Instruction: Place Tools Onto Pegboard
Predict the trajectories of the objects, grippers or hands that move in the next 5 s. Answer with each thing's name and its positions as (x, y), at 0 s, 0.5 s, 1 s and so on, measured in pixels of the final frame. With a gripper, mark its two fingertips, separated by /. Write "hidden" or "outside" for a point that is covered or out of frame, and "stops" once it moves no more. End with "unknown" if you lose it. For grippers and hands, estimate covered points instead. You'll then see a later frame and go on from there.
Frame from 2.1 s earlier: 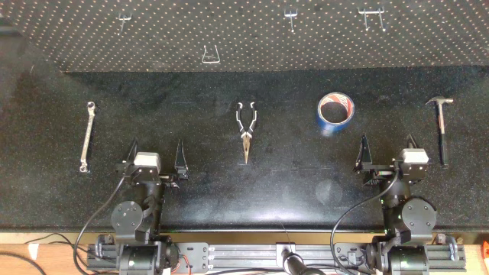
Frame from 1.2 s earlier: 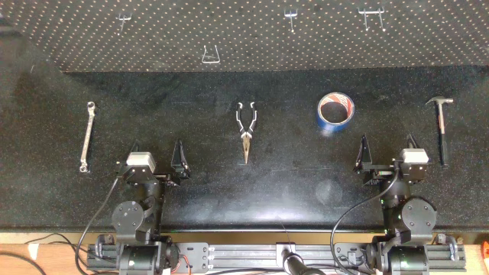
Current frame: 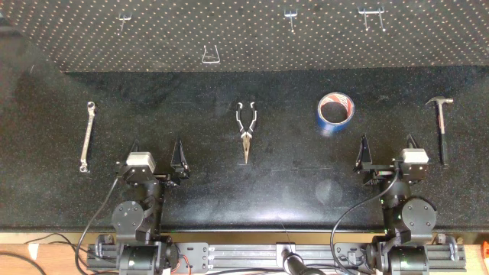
silver ring wrench: (88, 137) (88, 137) (88, 137) (88, 137) (90, 133) (92, 128) (109, 99) (120, 72) (129, 69) (125, 62) (125, 55)
robot's left gripper: (140, 141)/(178, 139) (140, 141)/(178, 139) (141, 141)/(181, 141) (70, 155)/(106, 147) (75, 156)/(109, 154) (88, 152)/(89, 152) (117, 121)/(118, 121) (126, 95)/(127, 95) (133, 92)/(134, 92) (130, 95)/(130, 95) (126, 79)/(132, 79)

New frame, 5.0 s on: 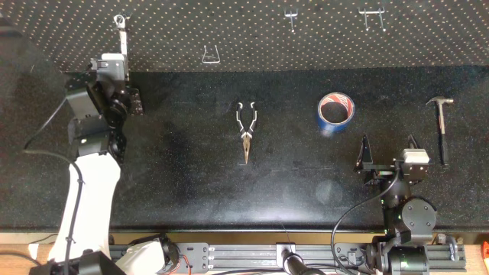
silver ring wrench: (125, 55) (138, 41) stops
black and white needle-nose pliers: (246, 130) (246, 130) (246, 130) (246, 130) (246, 130) (247, 131) (167, 50) (186, 31) (198, 34) (199, 30) (197, 27)
robot's left gripper: (126, 79)/(132, 79) (135, 148)/(174, 144) (226, 120)/(261, 115) (232, 118)/(266, 115) (239, 118)/(260, 116) (240, 117)/(259, 116) (157, 55)/(180, 46) (175, 26)/(197, 19) (187, 30)/(208, 25) (188, 23)/(209, 18) (185, 21)/(207, 15)

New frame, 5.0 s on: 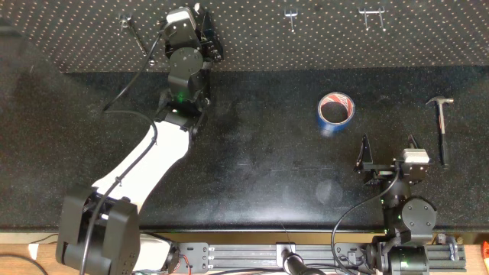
black and white needle-nose pliers: (197, 27) (193, 28) (201, 34) (209, 51) stops
robot's left gripper: (185, 21)/(207, 15) (185, 24)/(205, 19) (191, 31)/(211, 27) (183, 32)/(221, 25) (129, 78)/(169, 66) (127, 138)/(162, 128) (141, 141)/(180, 139) stops
robot's right gripper: (365, 132)/(407, 134) (365, 132)/(407, 134) (365, 132)/(407, 134) (365, 132)/(407, 134) (365, 132)/(407, 134) (365, 132)/(407, 134) (365, 132)/(407, 134) (365, 132)/(407, 134) (367, 128)/(408, 131) (322, 105)/(360, 101) (321, 115)/(357, 116)

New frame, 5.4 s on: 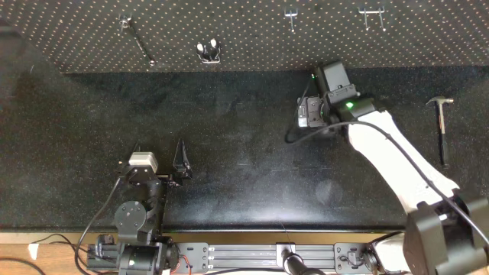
blue tape roll: hidden (335, 112) hidden hidden hidden (303, 26) (295, 27) (291, 28) stops
robot's right gripper: (305, 105)/(342, 104) (304, 107)/(340, 105) (320, 105)/(321, 105) (291, 50)/(293, 50) (293, 26)/(295, 26) (281, 29)/(283, 28) (274, 28)/(285, 26) (304, 70)/(349, 66) (459, 117)/outside (430, 152)/(469, 154) (430, 152)/(467, 153)

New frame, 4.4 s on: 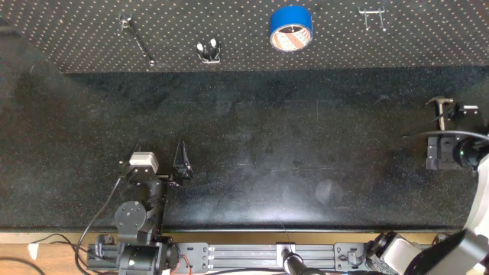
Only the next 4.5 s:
claw hammer with black grip: (442, 128) (442, 128) (442, 128) (437, 128) (448, 110) (390, 64) (377, 47) (371, 34) stops
robot's right gripper: (427, 150)/(468, 152) (431, 152)/(468, 153) (426, 150)/(462, 149) (435, 150)/(449, 149) (450, 144)/(452, 144) (387, 84)/(389, 84) (384, 74)/(386, 73) (365, 77)/(405, 64) (372, 76)/(415, 69) (369, 120)/(412, 116)

